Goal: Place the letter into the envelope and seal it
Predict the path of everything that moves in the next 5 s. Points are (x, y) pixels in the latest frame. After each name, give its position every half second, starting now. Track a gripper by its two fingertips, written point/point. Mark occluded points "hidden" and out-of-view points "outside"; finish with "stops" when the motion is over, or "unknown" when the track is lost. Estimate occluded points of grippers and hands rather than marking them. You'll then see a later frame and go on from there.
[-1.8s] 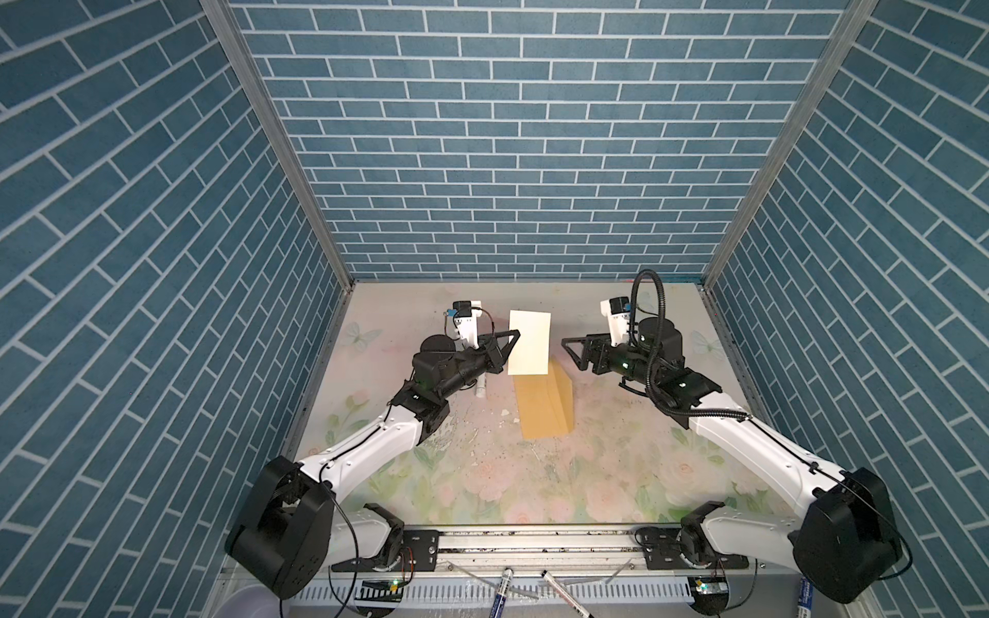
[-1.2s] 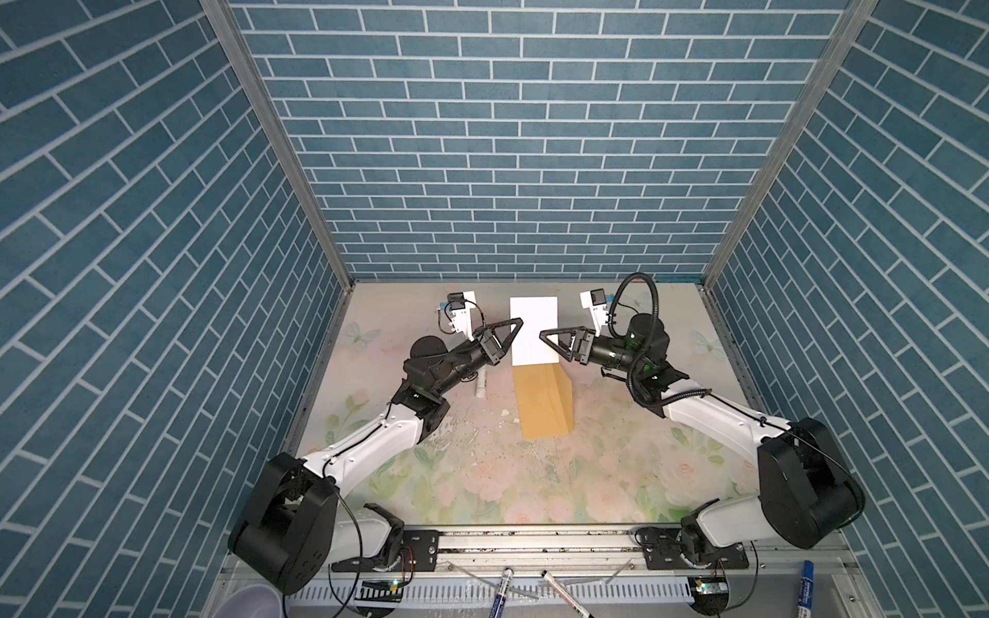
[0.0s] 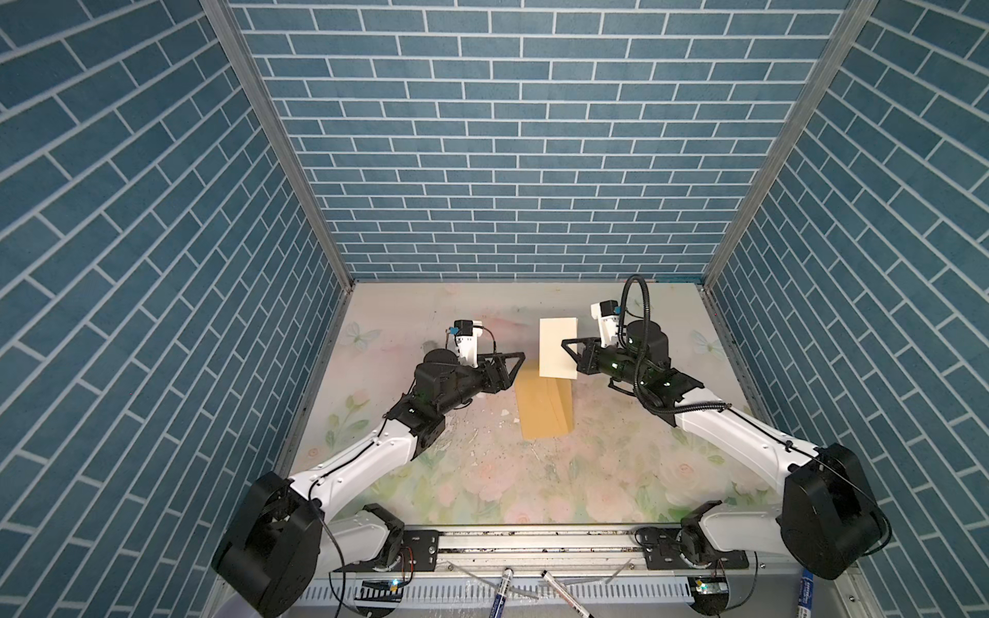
white folded letter: (558, 348) (567, 358) (573, 366) (572, 369) (569, 373) (567, 377) (566, 381) (564, 385) (562, 387) stops
robot's left gripper: (504, 355)/(524, 356) (505, 390)/(531, 389) (515, 402)/(541, 400) (516, 407)/(541, 404) (517, 407)/(542, 404) (520, 406)/(544, 402) stops
robot's right gripper: (563, 343)/(564, 343) (571, 354)/(572, 354) (576, 362)/(577, 362) (577, 365)/(578, 366) (576, 369)/(576, 369) (574, 374)/(574, 374) (571, 380)/(571, 380) (569, 382)/(569, 382) (566, 384)/(567, 384) stops

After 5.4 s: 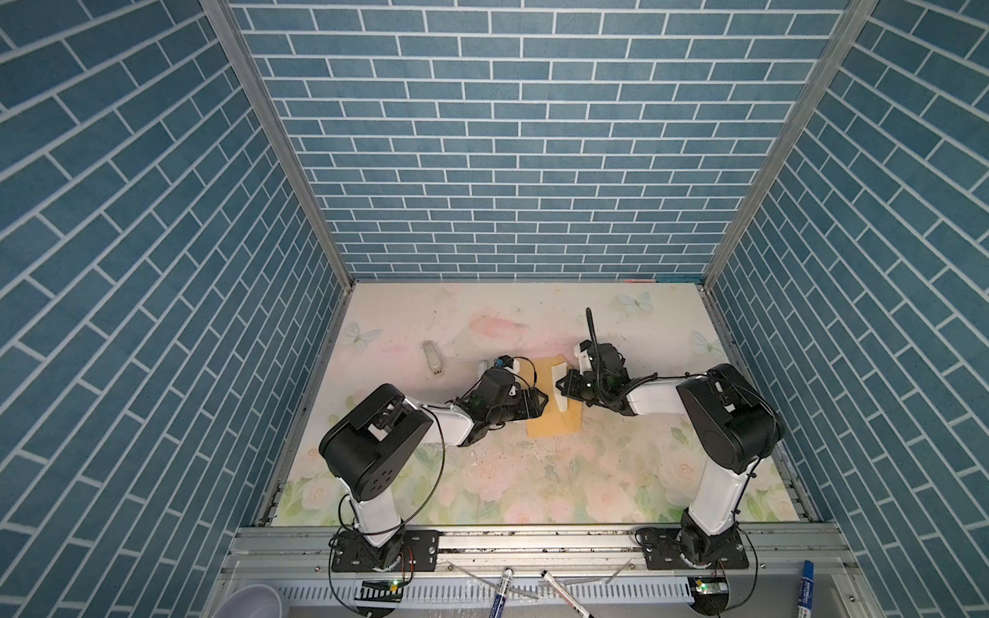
robot's right gripper: (556, 385)/(556, 385) (554, 385)/(555, 385) (554, 375)/(564, 378) (561, 375)/(578, 378) (558, 374)/(577, 377) (557, 375)/(575, 378) (556, 378)/(572, 381) (554, 377)/(569, 380) (551, 375)/(565, 378) stops

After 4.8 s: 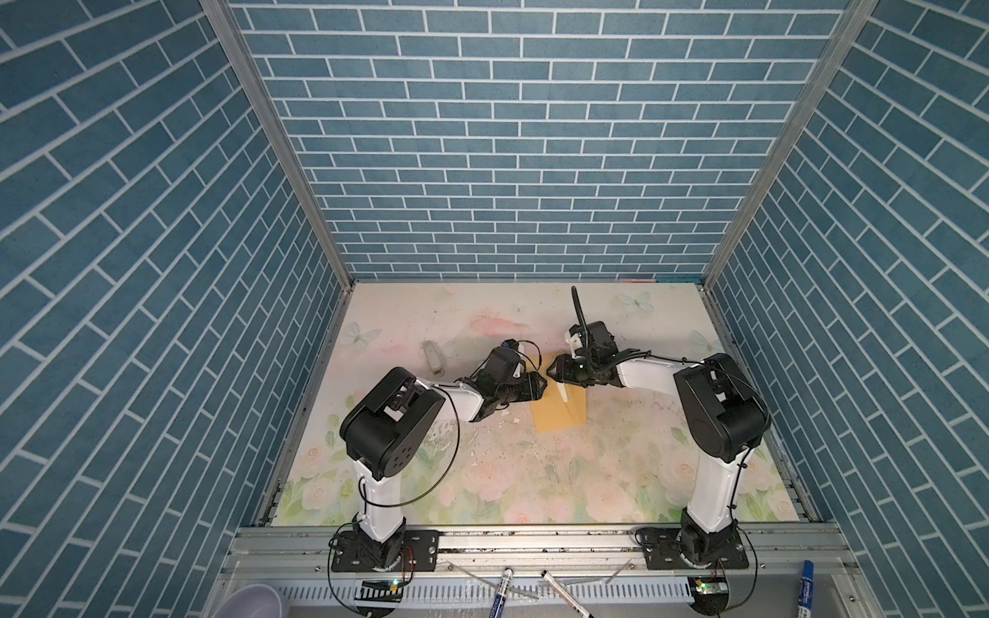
robot's left gripper: (527, 386)/(546, 383) (527, 385)/(546, 383) (522, 384)/(544, 382) (495, 355)/(526, 359) (460, 359)/(498, 362) (453, 368)/(490, 370) (458, 381)/(490, 382) (466, 381)/(491, 382) (471, 381)/(489, 381) stops
robot's right gripper: (546, 373)/(560, 376) (544, 372)/(558, 375) (549, 359)/(565, 362) (574, 345)/(595, 346) (568, 370)/(587, 372) (569, 375)/(572, 375) (566, 371)/(567, 371) (560, 369)/(570, 372) (563, 358)/(577, 361) stops

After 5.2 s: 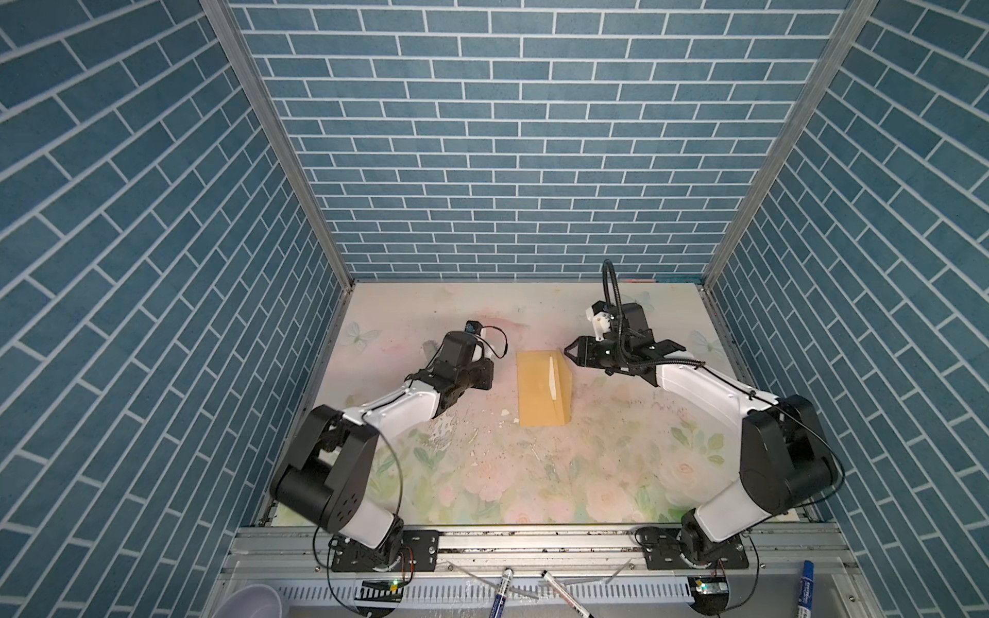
white glue stick: (485, 369) (498, 359) (507, 365) (508, 367) stops
clear glue stick cap: (487, 355) (505, 347) (517, 354) (519, 356) (519, 358) (524, 350) (530, 340) hidden hidden hidden hidden
robot's left gripper: (484, 364)/(492, 365) (496, 359)/(503, 365) (507, 364)/(514, 371) (510, 365)/(516, 372) (510, 365)/(516, 372) (510, 365)/(516, 373) (510, 371)/(516, 379) stops
robot's right gripper: (564, 352)/(577, 353) (552, 328)/(564, 327) (522, 347)/(537, 341) (516, 353)/(526, 349) (515, 355)/(520, 353) (518, 353)/(523, 352) (531, 337)/(536, 336) (579, 324)/(587, 323) (602, 337)/(609, 337) stops

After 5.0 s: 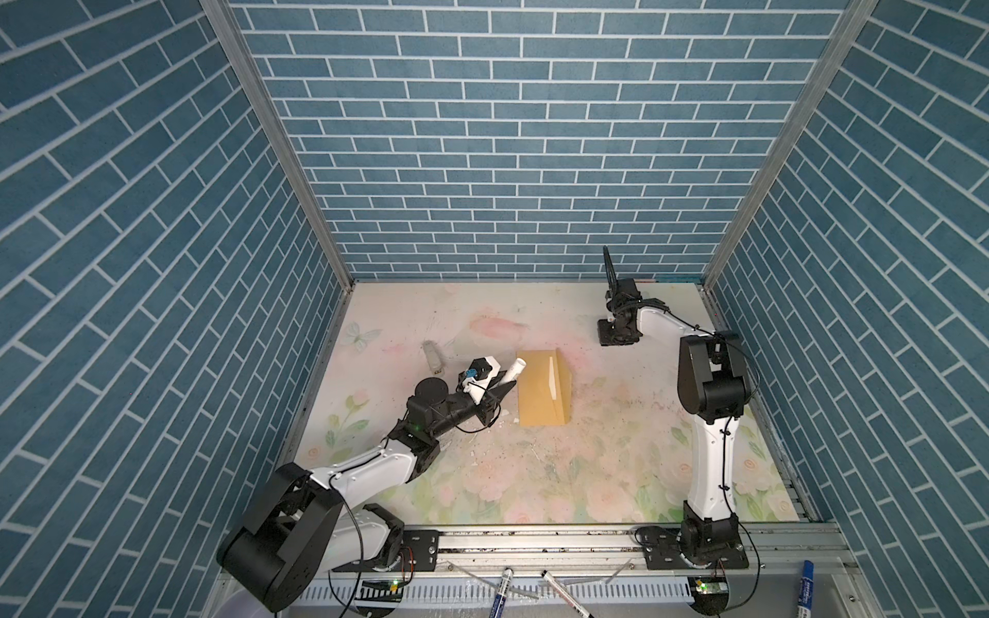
robot's left gripper: (509, 375)/(516, 382) (508, 372)/(514, 379) (511, 363)/(518, 370) (513, 359)/(520, 365) (513, 359)/(521, 365) (514, 354)/(534, 373) (524, 370)/(535, 393) (532, 374)/(539, 392) (534, 374)/(539, 387) (535, 373)/(538, 380) (510, 351)/(516, 354)
robot's right gripper: (600, 340)/(614, 339) (603, 325)/(625, 325) (557, 319)/(577, 315) (516, 347)/(535, 341) (511, 351)/(518, 349) (520, 356)/(526, 352) (532, 369)/(535, 361) (528, 374)/(530, 366) (525, 376)/(527, 368) (523, 373)/(525, 364) (537, 364)/(550, 341)

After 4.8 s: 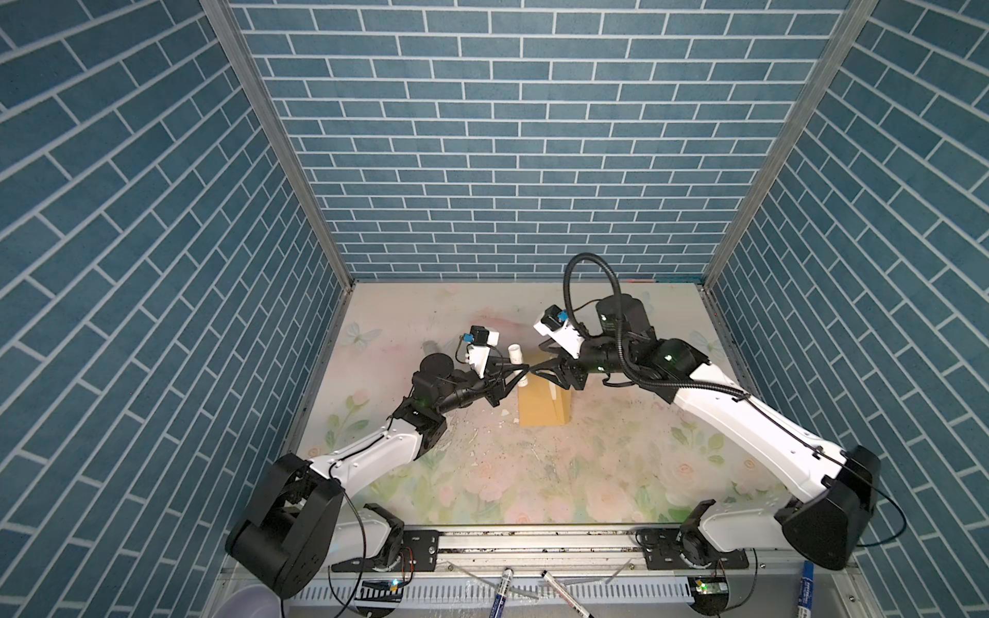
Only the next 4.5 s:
white glue stick: (518, 365) (491, 343) (490, 344) (490, 345) (490, 344) (490, 343) (490, 343) (491, 343) (500, 336) (502, 334)
robot's left gripper: (523, 362)/(528, 367) (497, 341)/(502, 340) (493, 344)/(498, 341) (494, 343)/(499, 340) (495, 342)/(499, 339) (495, 342)/(500, 339) (495, 341)/(500, 339) (495, 342)/(500, 339) (507, 335)/(512, 336) (511, 334)/(515, 335)
robot's right gripper: (530, 369)/(539, 349) (529, 371)/(544, 347) (500, 369)/(515, 347) (499, 364)/(511, 348) (498, 363)/(508, 350) (497, 361)/(507, 348) (496, 358)/(505, 347) (497, 358)/(503, 350) (511, 351)/(513, 345) (515, 350)/(514, 346)

